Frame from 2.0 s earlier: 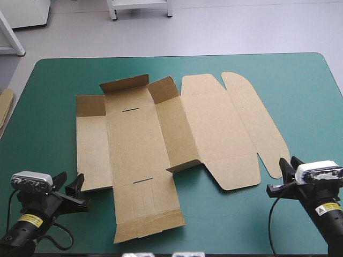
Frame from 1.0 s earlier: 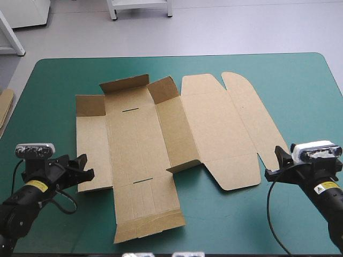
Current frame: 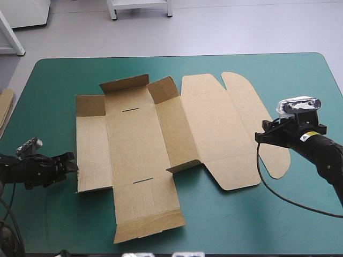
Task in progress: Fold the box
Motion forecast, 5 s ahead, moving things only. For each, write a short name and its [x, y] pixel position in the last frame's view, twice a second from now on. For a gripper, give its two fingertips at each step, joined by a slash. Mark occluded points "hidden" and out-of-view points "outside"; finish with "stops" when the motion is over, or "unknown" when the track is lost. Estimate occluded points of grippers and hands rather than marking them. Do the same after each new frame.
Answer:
brown cardboard box: [176, 146] [176, 146] [177, 145] [176, 144] [184, 160] [174, 159] [159, 163] [175, 161] [189, 164] [196, 169] [199, 171]
left gripper: [77, 166]/[75, 171] [93, 155]/[89, 163] [103, 158]/[100, 162] [103, 151]/[101, 154] [109, 126]/[106, 129] [125, 93]/[123, 89] [140, 88]/[140, 85] [157, 89]/[156, 85] [170, 93]/[169, 89] [175, 99]/[174, 95] [177, 100]/[177, 96]
right gripper: [264, 121]/[280, 120] [263, 123]/[279, 122] [263, 124]/[279, 123] [263, 124]/[279, 123] [263, 124]/[279, 123] [263, 124]/[279, 123] [262, 120]/[278, 120] [276, 91]/[292, 91] [294, 71]/[309, 71] [289, 61]/[304, 62] [268, 67]/[282, 68]

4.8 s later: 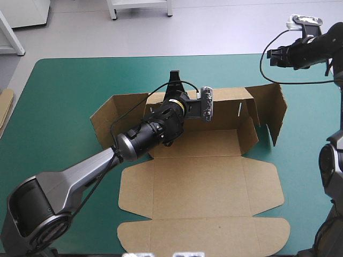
left gripper: [176, 101]/[176, 97] [180, 100]/[180, 95] [181, 100]/[181, 95] [181, 100]/[181, 95] [181, 100]/[181, 95] [180, 100]/[180, 95] [180, 100]/[180, 95] [180, 100]/[180, 95] [181, 100]/[181, 95] [180, 100]/[180, 95] [182, 98]/[182, 93]
right gripper: [272, 63]/[287, 64] [259, 75]/[273, 75] [260, 84]/[274, 85] [262, 91]/[275, 93] [256, 103]/[266, 106] [254, 110]/[262, 115] [251, 118]/[258, 124] [249, 126]/[254, 132] [246, 129]/[253, 130] [236, 131]/[245, 128] [239, 124]/[247, 122]

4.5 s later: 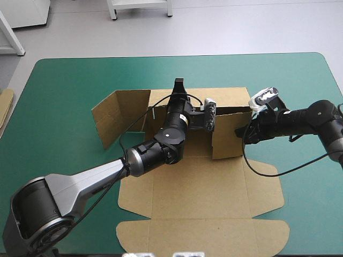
brown cardboard box: [194, 172] [195, 170] [196, 168] [197, 167] [205, 171] [207, 172] [207, 172] [207, 172] [210, 173] [211, 174] [217, 169]
left gripper: [180, 100]/[180, 95] [182, 98]/[182, 93] [184, 97]/[184, 90] [185, 95]/[186, 88] [205, 109]/[206, 97] [207, 120]/[203, 97] [167, 109]/[163, 90] [85, 92]/[91, 85] [36, 93]/[48, 95] [38, 104]/[50, 106] [39, 106]/[50, 108]
right gripper: [235, 132]/[244, 128] [238, 124]/[247, 122] [242, 117]/[249, 117] [245, 109]/[251, 111] [245, 111]/[250, 113] [245, 112]/[251, 113] [247, 112]/[252, 113] [250, 113]/[255, 114] [254, 113]/[259, 114] [256, 107]/[261, 108] [246, 98]/[252, 98]

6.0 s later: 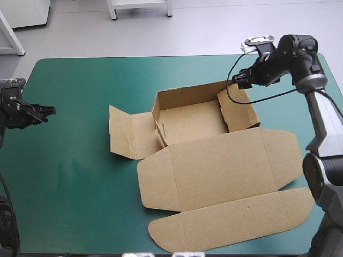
brown cardboard box: [216, 167] [216, 167] [216, 167] [217, 153] [212, 132] [203, 127] [212, 132] [218, 136] [216, 137] [213, 137] [204, 143]
left gripper: [43, 108]/[54, 111] [43, 108]/[54, 111] [44, 108]/[55, 110] [49, 107]/[59, 110] [66, 104]/[72, 109] [97, 98]/[97, 104] [129, 88]/[129, 94] [153, 80]/[153, 85] [160, 71]/[160, 76] [166, 81]/[166, 85] [158, 93]/[160, 96]
right gripper: [239, 87]/[250, 87] [237, 103]/[250, 101] [238, 111]/[249, 110] [246, 98]/[252, 98] [252, 79]/[257, 78] [249, 70]/[255, 71] [248, 74]/[253, 74] [246, 77]/[252, 77] [245, 80]/[250, 80] [244, 83]/[249, 83] [235, 88]/[240, 88]

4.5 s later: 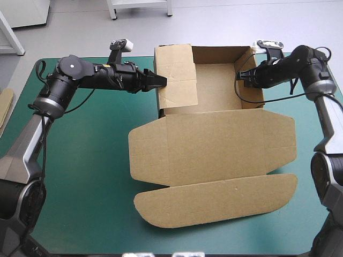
brown cardboard box: [214, 137] [205, 143] [198, 148] [193, 153] [190, 156] stops
left gripper: [167, 80]/[166, 84] [159, 92]/[160, 96] [150, 100]/[154, 102] [144, 103]/[150, 104] [143, 106]/[148, 107] [142, 107]/[151, 109] [141, 108]/[156, 112] [126, 88]/[143, 91] [85, 81]/[105, 80] [59, 123]/[83, 127] [32, 166]/[62, 174]
right gripper: [244, 83]/[250, 83] [236, 88]/[241, 88] [229, 94]/[234, 94] [226, 101]/[231, 101] [225, 106]/[230, 106] [223, 108]/[231, 107] [220, 109]/[232, 108] [227, 99]/[241, 98] [233, 98]/[247, 96] [228, 101]/[242, 99] [223, 105]/[238, 102]

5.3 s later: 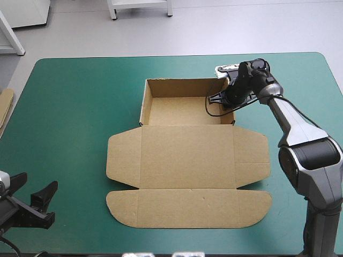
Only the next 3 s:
brown cardboard box: [188, 157] [215, 157] [242, 151] [266, 148] [289, 146] stops
left gripper: [26, 173]/[57, 182] [38, 162]/[67, 170] [47, 157]/[75, 165] [47, 158]/[75, 166] [46, 160]/[74, 167] [43, 156]/[72, 163] [37, 154]/[67, 159]
right gripper: [223, 108]/[232, 107] [242, 102]/[247, 101] [273, 99]/[279, 98] [304, 98]/[312, 98] [331, 96]/[342, 97] [299, 77]/[317, 79] [268, 83]/[285, 83]

